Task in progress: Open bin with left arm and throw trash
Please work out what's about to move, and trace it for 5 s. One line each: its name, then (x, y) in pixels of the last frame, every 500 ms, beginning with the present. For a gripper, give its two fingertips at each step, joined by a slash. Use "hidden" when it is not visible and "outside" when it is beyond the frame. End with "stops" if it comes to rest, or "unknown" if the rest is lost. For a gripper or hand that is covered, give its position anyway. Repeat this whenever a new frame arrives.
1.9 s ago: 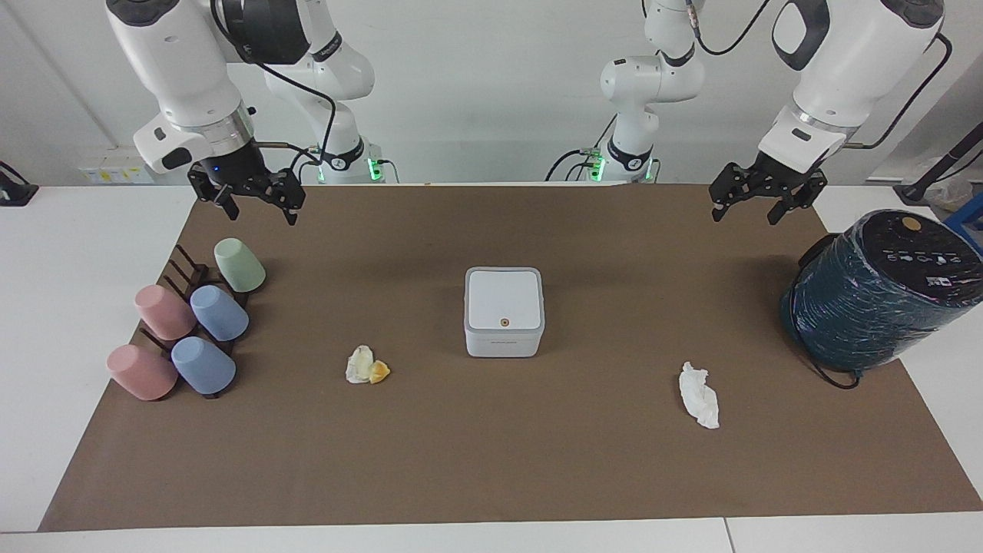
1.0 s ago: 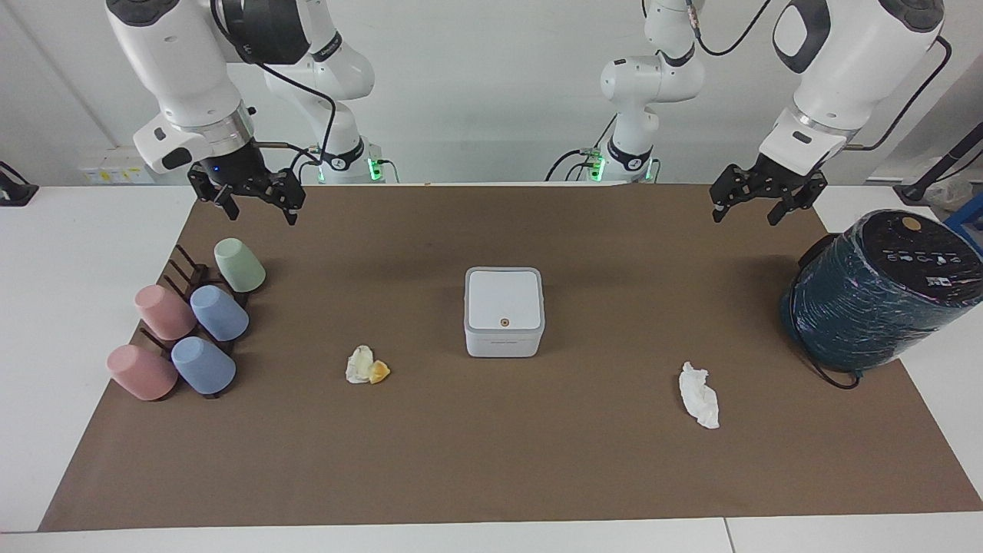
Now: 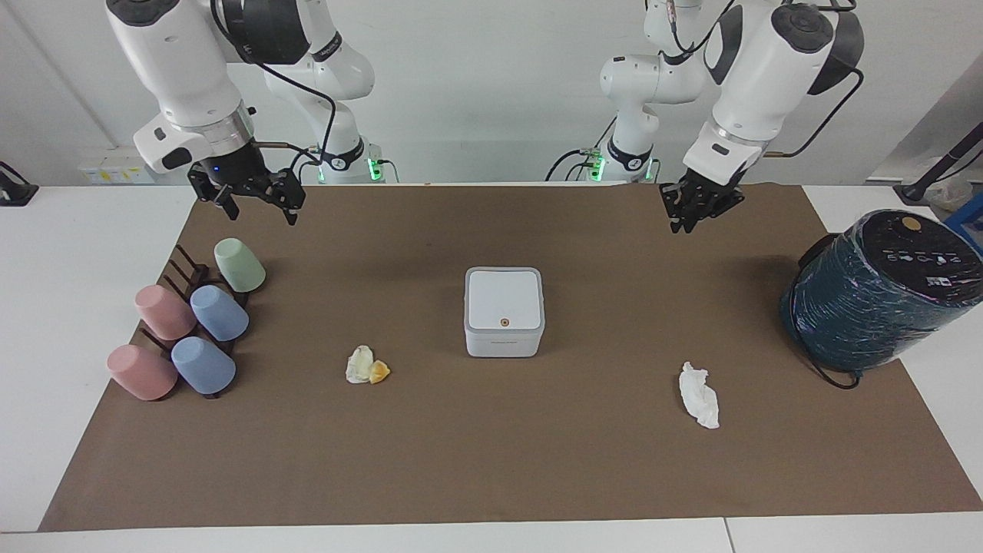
robot's left gripper: (675, 230)/(687, 229) (598, 256)/(598, 255) (547, 290)/(547, 290) (539, 312)/(540, 312) (518, 327)/(519, 327) (509, 323)/(509, 323) (521, 312)/(521, 312) (588, 304)/(588, 304) (643, 330)/(659, 326) (671, 361)/(704, 358) (704, 404)/(739, 400)
robot's right gripper: (237, 216)/(291, 221) (237, 216)/(291, 221) (237, 216)/(291, 221) (237, 216)/(291, 221) (237, 216)/(291, 221) (237, 216)/(291, 221) (236, 228)/(290, 232) (284, 297)/(334, 298) (305, 347)/(352, 347) (340, 357)/(364, 356) (346, 355)/(347, 355)

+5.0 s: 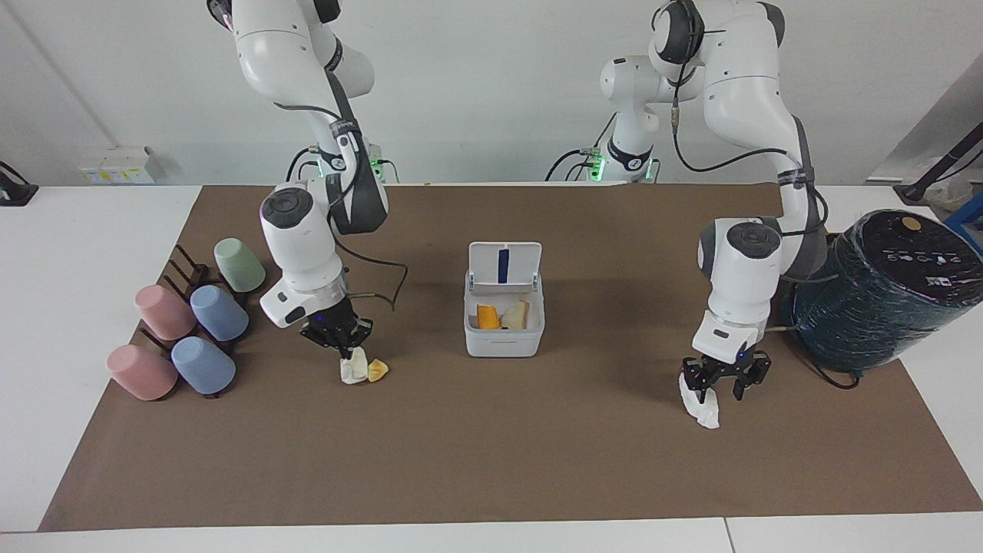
cream crumpled paper: (355, 366) (390, 333) (478, 301) (495, 303) stops
small yellow scrap: (378, 370) (378, 370) (378, 370) (378, 370) (378, 370) (378, 370) (378, 370) (376, 371) (381, 366) (430, 340) (474, 322)
white crumpled tissue: (699, 395) (693, 392) (702, 390) (705, 383) (690, 363) (616, 334) (535, 306) (509, 305) stops
robot's left gripper: (704, 401)/(739, 398) (691, 402)/(724, 400) (702, 400)/(711, 399) (709, 389)/(713, 389) (700, 378)/(704, 378) (624, 347)/(628, 346) (521, 311)/(525, 309) (507, 301)/(526, 296) (559, 297)/(589, 284) (675, 244)/(709, 237) (712, 203)/(769, 204)
robot's right gripper: (347, 356)/(348, 356) (378, 324)/(379, 324) (471, 290)/(472, 290) (485, 295)/(500, 293) (441, 305)/(487, 301) (368, 344)/(414, 347) (354, 364)/(397, 367) (367, 373)/(390, 374) (376, 373)/(379, 373) (435, 339)/(438, 339) (486, 313)/(494, 312)

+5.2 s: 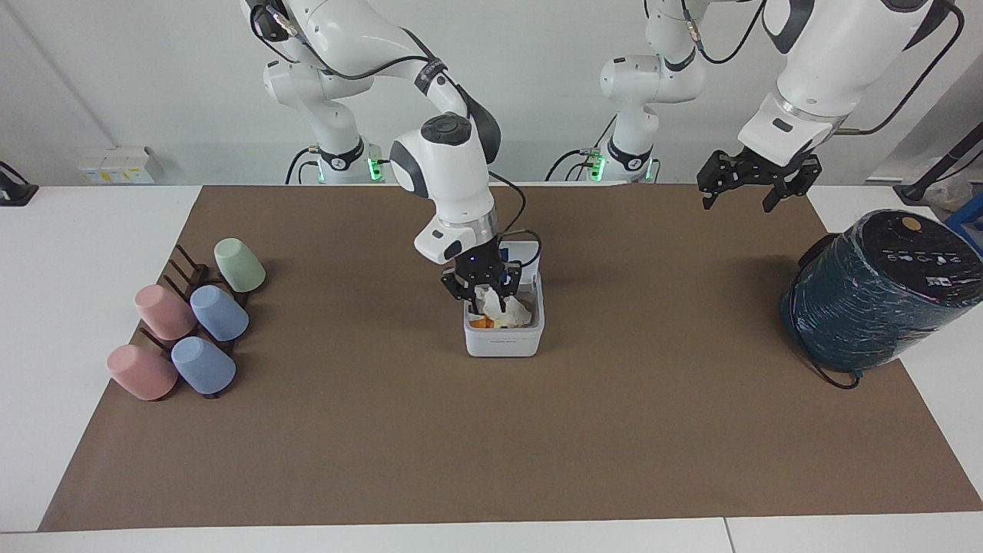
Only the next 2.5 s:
robot's left gripper: (710, 204)/(767, 206) (704, 222)/(760, 224) (697, 224)/(750, 225) (701, 225)/(753, 226) stops
robot's right gripper: (479, 312)/(501, 311) (427, 314)/(476, 314) (317, 281)/(371, 286) (257, 241)/(314, 246) (216, 217)/(273, 225) (221, 206)/(279, 213)

